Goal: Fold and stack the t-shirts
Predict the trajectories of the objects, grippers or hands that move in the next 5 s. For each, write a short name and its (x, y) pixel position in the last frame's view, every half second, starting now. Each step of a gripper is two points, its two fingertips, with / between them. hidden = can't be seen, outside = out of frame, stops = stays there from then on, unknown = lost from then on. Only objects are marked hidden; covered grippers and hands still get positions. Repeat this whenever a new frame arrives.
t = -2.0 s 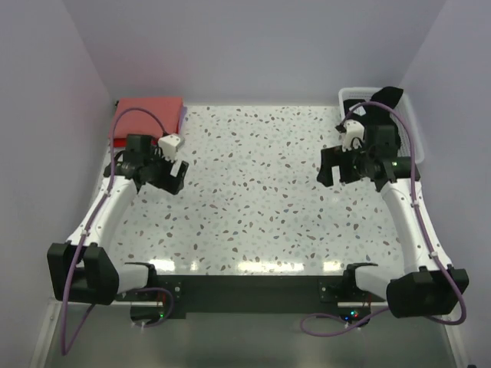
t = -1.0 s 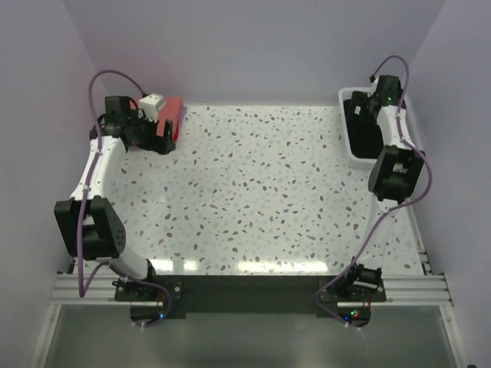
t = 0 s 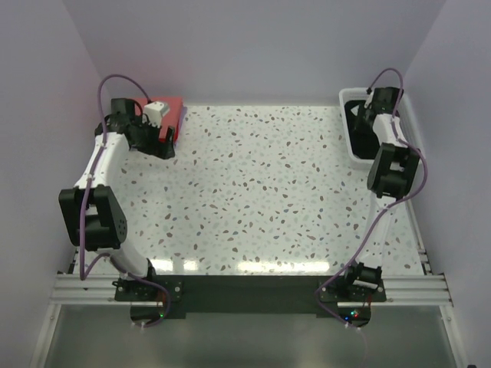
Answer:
black t-shirt: (374, 127) (378, 129) (367, 105) (324, 110) (276, 175) (260, 190) (249, 191) (238, 192) (236, 189) (233, 192) (211, 189)
robot's left gripper: (153, 147)/(175, 154) (151, 143)/(174, 150) (146, 137)/(169, 142) (142, 131)/(167, 137) (161, 147)/(182, 158) (215, 172)/(228, 183) (215, 179)/(215, 179) (198, 166)/(211, 178) (248, 197)/(250, 210) (223, 164)/(223, 165) (152, 167)/(152, 167)
robot's right gripper: (357, 129)/(363, 130) (371, 128)/(373, 129) (382, 78)/(384, 78) (330, 74)/(332, 73) (290, 172)/(307, 156) (296, 193)/(313, 184) (305, 190)/(320, 186) (304, 196)/(314, 195) (303, 204)/(313, 204) (303, 205)/(312, 204) (287, 208)/(297, 204)

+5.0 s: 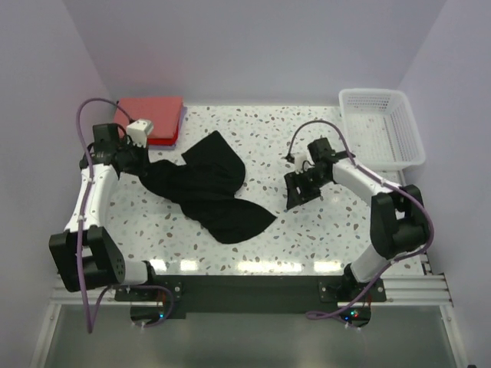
black t-shirt: (210, 189) (211, 190) (216, 184) (227, 131) (230, 156) (239, 194) (250, 203) (250, 203) (250, 203) (252, 203) (254, 207)
robot's left gripper: (152, 167)/(152, 167) (156, 177)/(156, 177) (157, 148)/(157, 148) (147, 86)/(147, 86) (139, 130)/(140, 130) (154, 188)/(167, 202) (172, 177)/(186, 188) (174, 146)/(189, 158) (175, 157)/(187, 165) (162, 161)/(162, 161) (169, 158)/(182, 163)
robot's right gripper: (287, 208)/(297, 204) (262, 215)/(272, 207) (278, 191)/(278, 191) (308, 95)/(308, 95) (328, 128)/(328, 128) (324, 226)/(324, 226) (307, 210)/(313, 191) (289, 159)/(302, 148) (285, 163)/(296, 153) (298, 160)/(298, 160) (299, 186)/(299, 186)

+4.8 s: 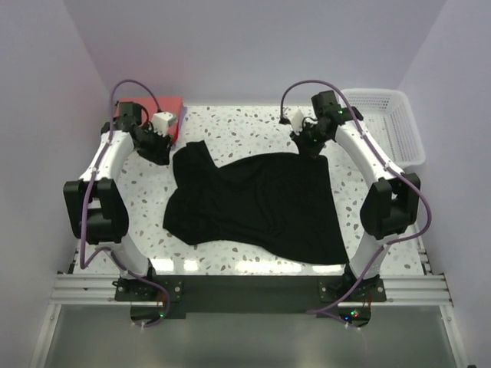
black t-shirt: (255, 204) (252, 213) (250, 219) (248, 222) (247, 223) (247, 223) (247, 222) (247, 222) (242, 229) (238, 225) (236, 227)
robot's left gripper: (159, 157)/(170, 163) (174, 164)/(190, 167) (186, 160)/(201, 162) (189, 174)/(189, 174) (182, 182)/(182, 182) (182, 182)/(182, 182) (182, 182)/(182, 182) (181, 183)/(181, 183) (160, 204)/(160, 204) (162, 168)/(162, 168) (143, 223)/(144, 223)
robot's right gripper: (301, 157)/(301, 157) (297, 222)/(297, 222) (294, 243)/(294, 242) (299, 214)/(305, 203) (308, 221)/(314, 217) (306, 215)/(313, 213) (303, 211)/(310, 209) (304, 207)/(304, 207) (316, 210)/(316, 210) (316, 207)/(316, 207) (318, 216)/(318, 216)

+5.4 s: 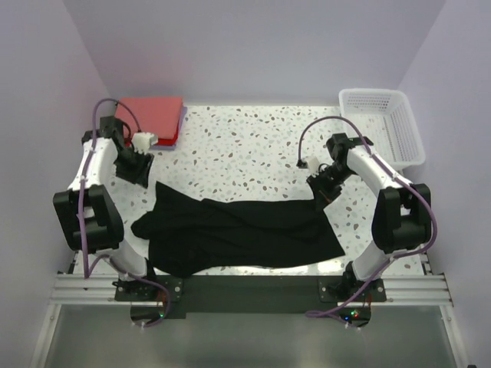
black t-shirt: (235, 232) (235, 232) (235, 225) (233, 204) (235, 163) (237, 118) (228, 138) (234, 193) (247, 207) (247, 201) (249, 210)
robot's left gripper: (137, 184)/(148, 187) (154, 185)/(166, 183) (169, 176)/(169, 176) (154, 107)/(154, 107) (144, 82)/(144, 82) (79, 28)/(79, 28) outside (105, 65)/(105, 65) (184, 114)/(184, 114) (184, 110)/(184, 110) (183, 153)/(183, 153)
robot's right gripper: (316, 211)/(316, 211) (315, 210)/(315, 210) (314, 201)/(314, 201) (318, 147)/(318, 147) (326, 116)/(326, 116) (375, 61)/(375, 61) (463, 58)/(463, 58) (362, 84)/(362, 84) (319, 129)/(319, 129) (315, 121)/(315, 121) (321, 137)/(321, 137)

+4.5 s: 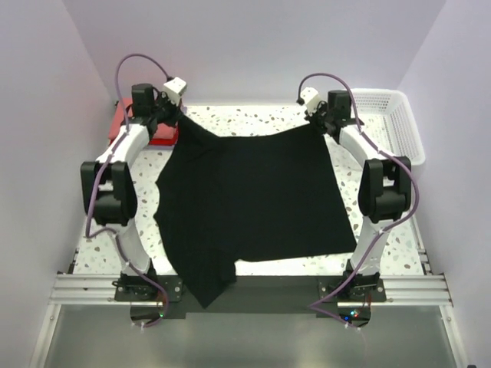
black t-shirt: (247, 201) (249, 211) (250, 217) stops
robot's left gripper: (183, 113)/(183, 113) (183, 158)/(183, 158) (185, 203)/(185, 203) (183, 190)/(183, 190) (183, 203)/(188, 211) (153, 163)/(163, 162) (150, 170)/(158, 164) (153, 175)/(158, 172) (158, 176)/(162, 174) (161, 176)/(164, 175) (162, 178)/(165, 176)
robot's right gripper: (315, 122)/(315, 122) (322, 139)/(322, 139) (324, 166)/(324, 166) (331, 160)/(331, 160) (331, 179)/(334, 168) (314, 156)/(319, 147) (307, 161)/(311, 156) (266, 153)/(271, 143) (207, 181)/(209, 168) (191, 204)/(192, 189) (180, 224)/(177, 207)

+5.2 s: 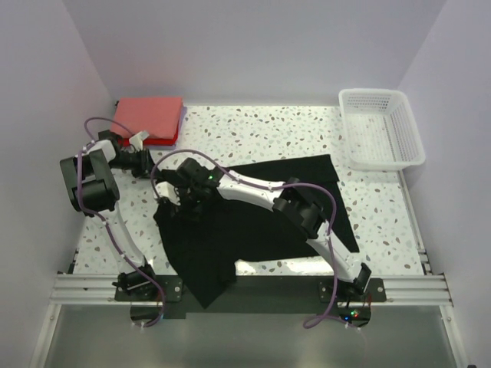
black t-shirt: (250, 217) (250, 217) (250, 217) (250, 217) (250, 217) (250, 217) (248, 218) (246, 219) (244, 218) (241, 216) (224, 211)
robot's left gripper: (163, 178)/(165, 177) (164, 178)/(164, 178) (164, 178)/(164, 178) (164, 178)/(164, 178) (164, 178)/(164, 178) (164, 178)/(164, 178) (163, 178)/(163, 178) (161, 176)/(162, 176) (160, 175)/(160, 175) (157, 174)/(158, 174) (139, 167)/(141, 166)
robot's right gripper: (182, 225)/(180, 213) (188, 227)/(188, 227) (186, 225)/(184, 218) (188, 230)/(188, 217) (186, 230)/(186, 220) (186, 225)/(186, 225) (183, 224)/(183, 224) (185, 230)/(185, 225) (244, 157)/(248, 154) (289, 157)/(292, 155) (295, 151)/(299, 148)

